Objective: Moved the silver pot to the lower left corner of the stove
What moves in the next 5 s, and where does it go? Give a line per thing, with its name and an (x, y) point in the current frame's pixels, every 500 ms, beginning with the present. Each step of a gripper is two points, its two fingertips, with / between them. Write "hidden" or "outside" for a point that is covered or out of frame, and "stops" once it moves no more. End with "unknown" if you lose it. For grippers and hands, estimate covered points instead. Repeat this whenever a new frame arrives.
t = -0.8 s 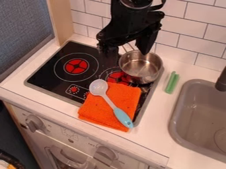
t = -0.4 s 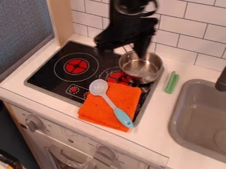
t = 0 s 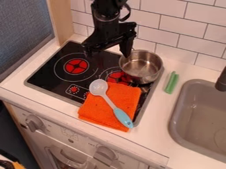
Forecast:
silver pot: (141, 66) (141, 66) (148, 65) (154, 65) (151, 67) (126, 64) (88, 60) (50, 56) (43, 66) (43, 78) (44, 78)
black robot gripper: (94, 68)/(126, 58) (108, 67)/(134, 59) (125, 72)/(141, 67) (134, 76)/(141, 72) (131, 75)/(137, 71) (106, 72)/(112, 68) (66, 70)/(73, 65) (26, 67)/(33, 63) (21, 81)/(28, 75) (23, 96)/(33, 88) (22, 95)/(39, 87)

